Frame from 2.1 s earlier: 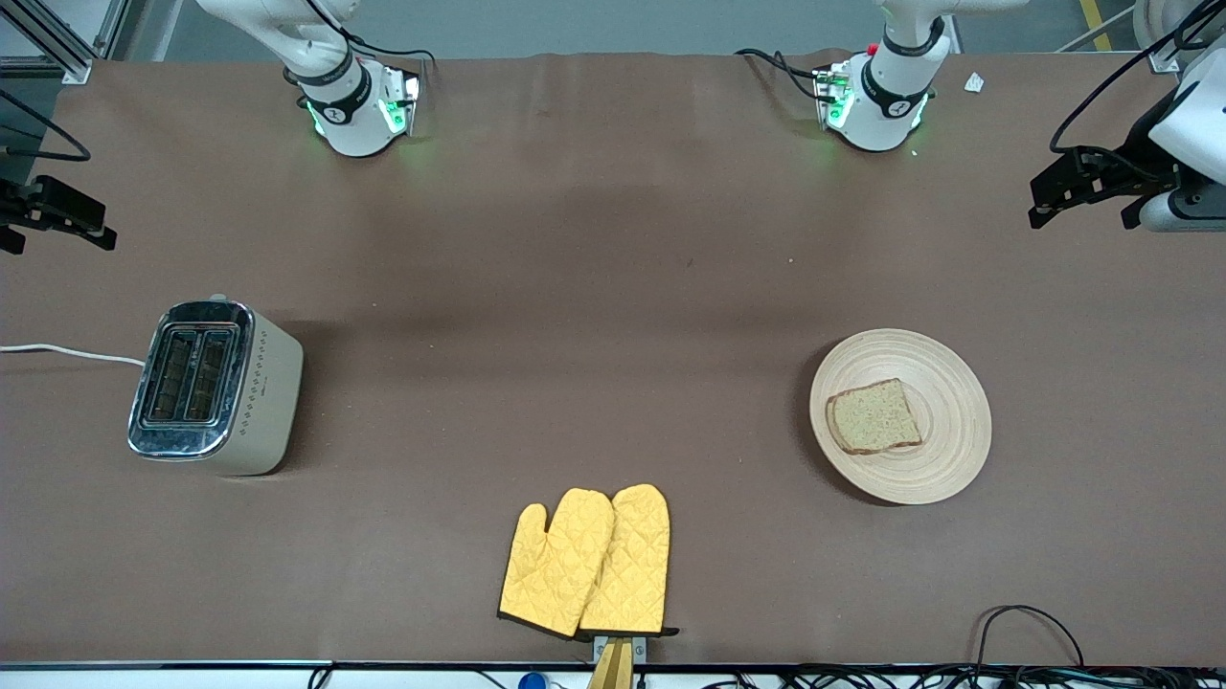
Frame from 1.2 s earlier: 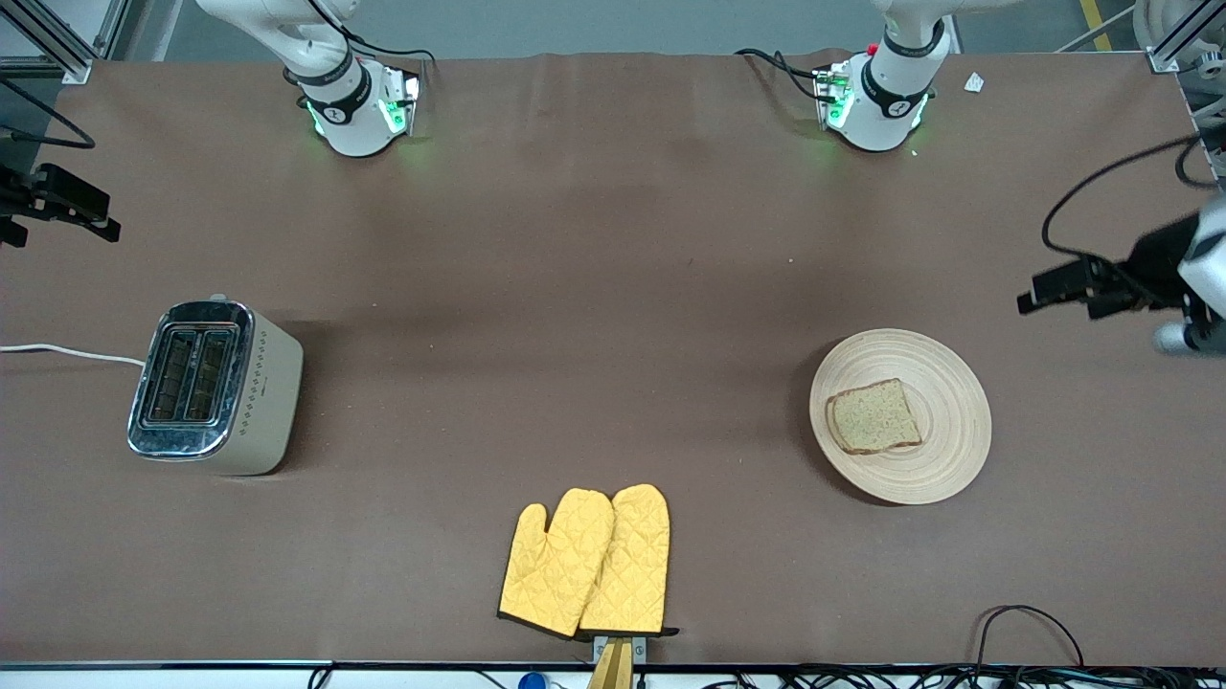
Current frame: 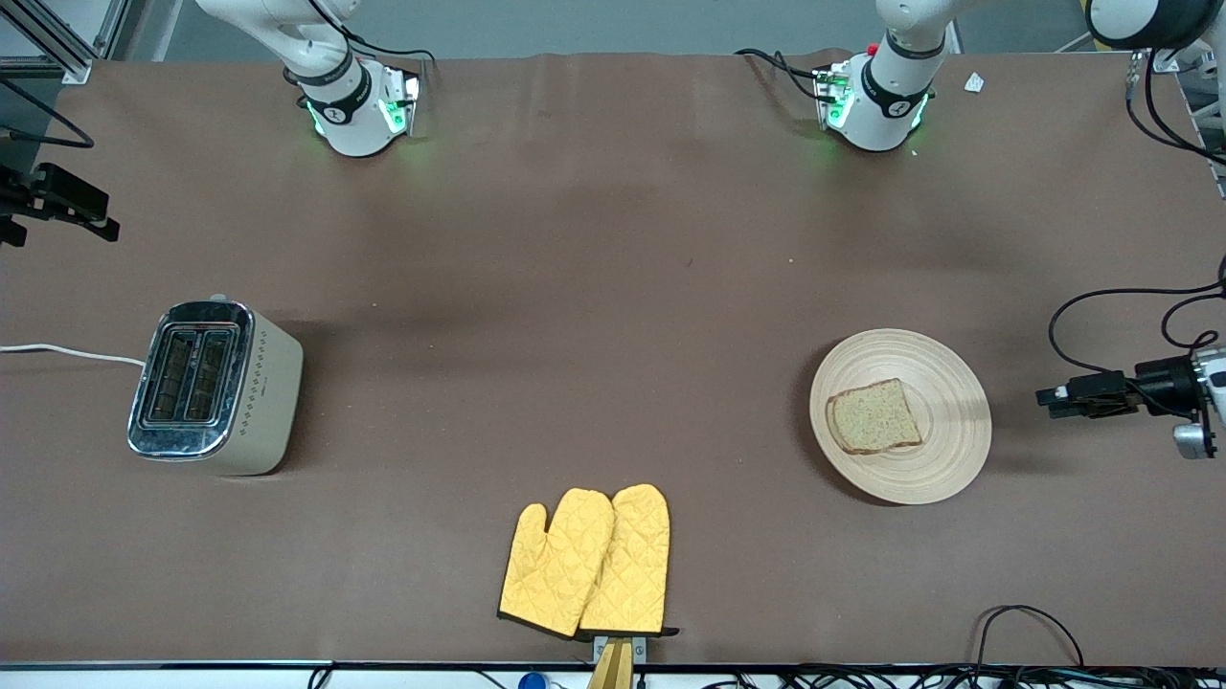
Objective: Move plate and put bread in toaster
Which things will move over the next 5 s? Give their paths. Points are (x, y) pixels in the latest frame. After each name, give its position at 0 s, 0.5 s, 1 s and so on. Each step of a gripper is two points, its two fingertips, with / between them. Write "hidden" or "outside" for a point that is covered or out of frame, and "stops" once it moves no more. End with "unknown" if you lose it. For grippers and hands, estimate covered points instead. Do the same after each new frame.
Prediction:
round wooden plate: (900, 415) (900, 415) (900, 415) (900, 415) (900, 415) (900, 415) (900, 415) (863, 415) (796, 415) (680, 430) (615, 402)
slice of bread: (872, 415) (872, 415) (872, 415) (872, 415) (872, 415) (872, 415) (869, 414) (831, 411) (765, 409) (649, 426) (588, 402)
robot's left gripper: (1040, 400)/(1052, 412) (1011, 404)/(1017, 414) (996, 404)/(1000, 414) (984, 404)/(987, 412) (978, 406)/(980, 412) (976, 408)/(977, 411) (976, 410)/(977, 411) (964, 424)/(964, 426) (887, 419)/(887, 421) (766, 422)/(767, 423) (696, 397)/(698, 398)
robot's right gripper: (28, 239)/(114, 234) (28, 238)/(115, 233) (20, 232)/(108, 228) (42, 232)/(128, 225) (42, 230)/(128, 224) (41, 230)/(127, 224) outside/(76, 222) outside/(72, 219) outside/(74, 211) outside/(61, 203) (75, 253)/(145, 242)

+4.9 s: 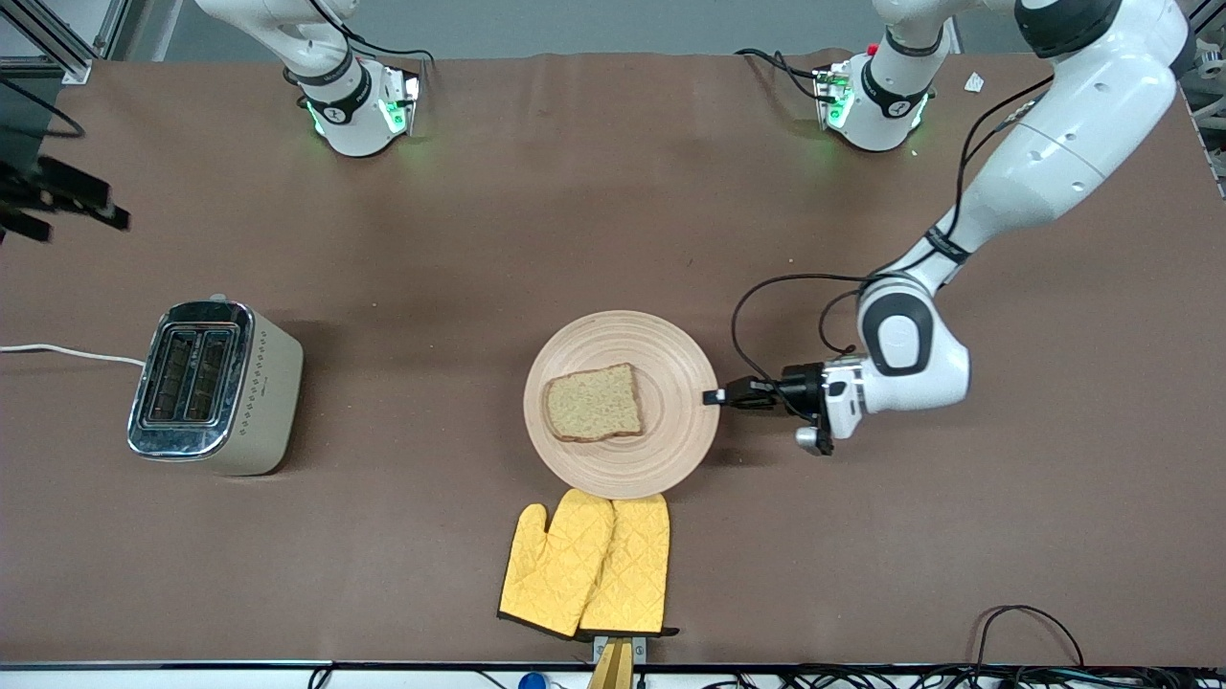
round wooden plate: (621, 404) (581, 390) stops
slice of bread: (594, 404) (554, 388) (545, 387) (548, 390) (548, 390) (550, 391) (554, 392) (551, 391) (492, 377) (426, 364) (284, 373)
robot's left gripper: (706, 399)/(708, 400) (650, 380)/(653, 381) (650, 388)/(655, 391) (687, 415)/(705, 423) (766, 415)/(794, 421) (881, 394)/(909, 401) (904, 376)/(949, 375) (912, 351)/(978, 355) (969, 321)/(1053, 321) (1022, 287)/(1114, 281) (1044, 240)/(1134, 233)
robot's right gripper: (49, 232)/(123, 222) (210, 356)/(270, 350) (383, 390)/(438, 386) (455, 406)/(501, 406) (488, 394)/(524, 397) (490, 392)/(518, 395) (503, 386)/(530, 389) (516, 387)/(521, 387) (486, 381)/(489, 381) (382, 343)/(386, 344) (250, 340)/(254, 341)

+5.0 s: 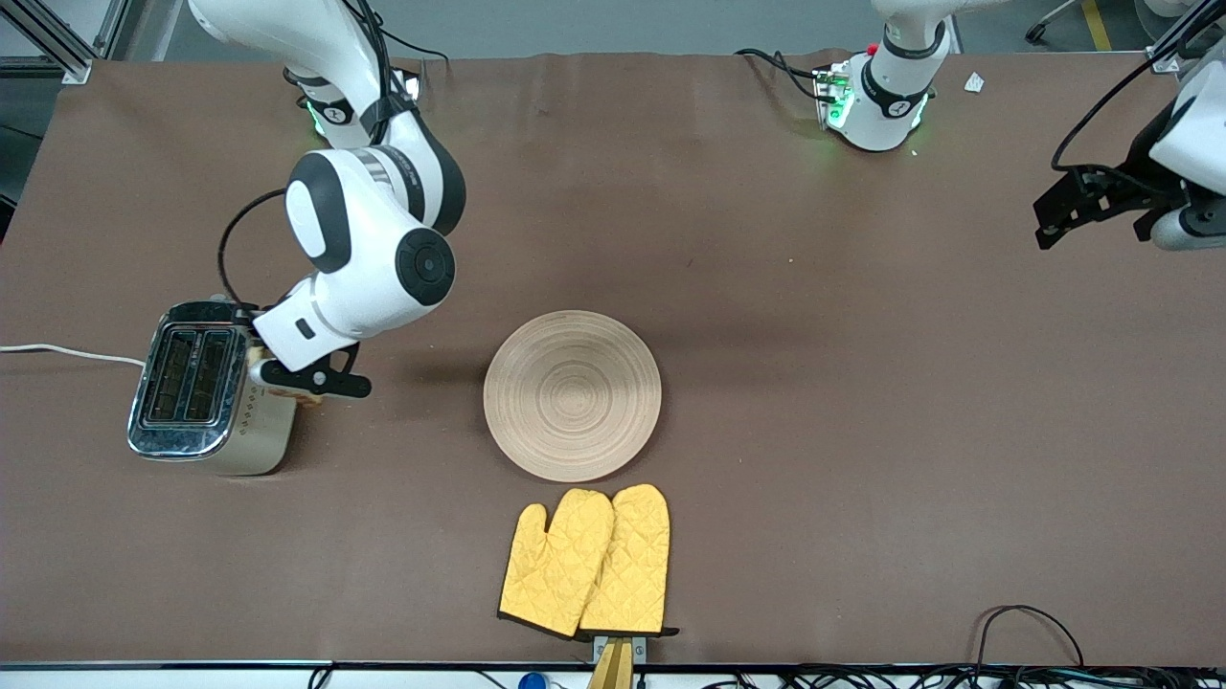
slice of bread: (285, 373) (167, 382) (163, 383) (168, 380) (165, 366) (176, 377) hidden hidden (193, 381) stops
robot's left gripper: (1044, 240)/(1134, 233) (1050, 231)/(1139, 228) (1026, 238)/(1111, 238) stops
robot's right gripper: (251, 340)/(255, 341) (132, 353)/(137, 355) (135, 355)/(140, 357) (144, 349)/(148, 350) (135, 330)/(140, 332) (147, 340)/(151, 342) (149, 359)/(152, 360) (151, 363)/(176, 371) (100, 346)/(182, 369) (0, 256)/(88, 269) outside/(67, 266)

